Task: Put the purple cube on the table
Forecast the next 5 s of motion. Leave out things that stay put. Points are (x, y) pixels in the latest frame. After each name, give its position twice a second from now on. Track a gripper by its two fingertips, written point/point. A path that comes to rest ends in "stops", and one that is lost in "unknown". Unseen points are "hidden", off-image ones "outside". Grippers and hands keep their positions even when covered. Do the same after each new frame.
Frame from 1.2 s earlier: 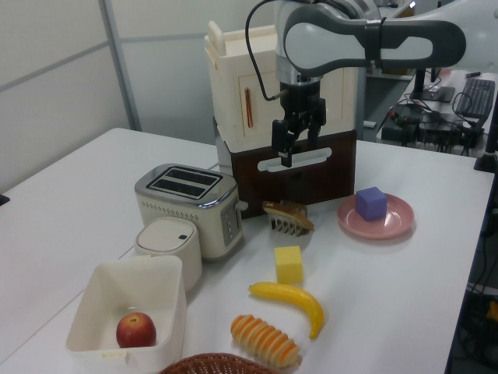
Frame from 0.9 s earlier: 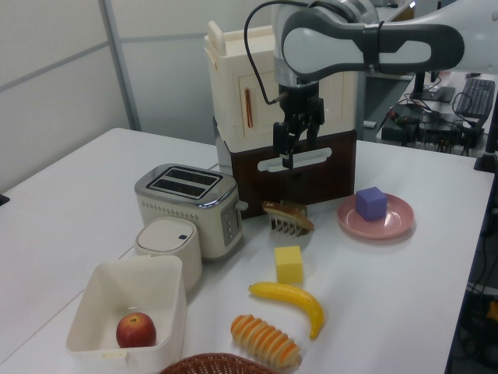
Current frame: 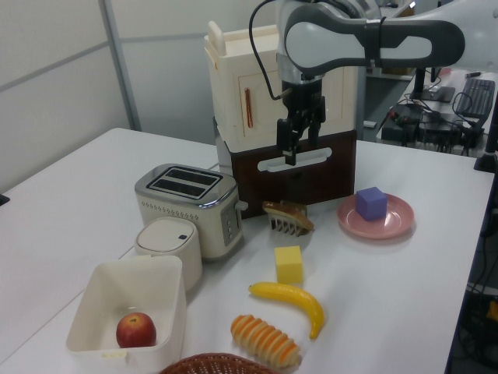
purple cube: (371, 203) (371, 203) (371, 203) (371, 203) (371, 203) (371, 203) (371, 203) (371, 203) (371, 203) (365, 196) (358, 184)
gripper: (313, 145)/(292, 163) (362, 140)/(337, 153) (372, 171)/(345, 182) (375, 176)/(348, 187) (379, 181)/(352, 192) (385, 181)/(358, 192) (384, 184)/(357, 195) (382, 190)/(356, 200) (382, 193)/(356, 204) (377, 198)/(361, 205) (366, 178)/(350, 184)

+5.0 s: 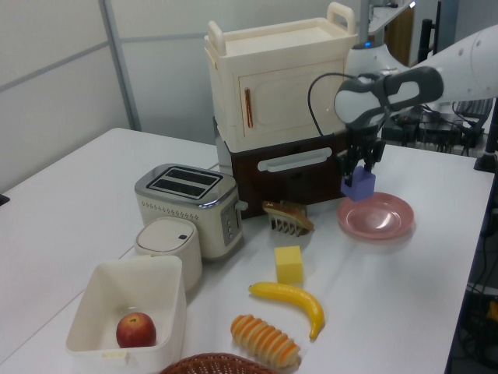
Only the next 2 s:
purple cube: (358, 184) (333, 198) (326, 225) (321, 244) (317, 249)
gripper: (366, 178)/(350, 184) (339, 192)/(324, 201) (332, 202)/(317, 212) (336, 195)/(313, 211) (332, 141)/(305, 155)

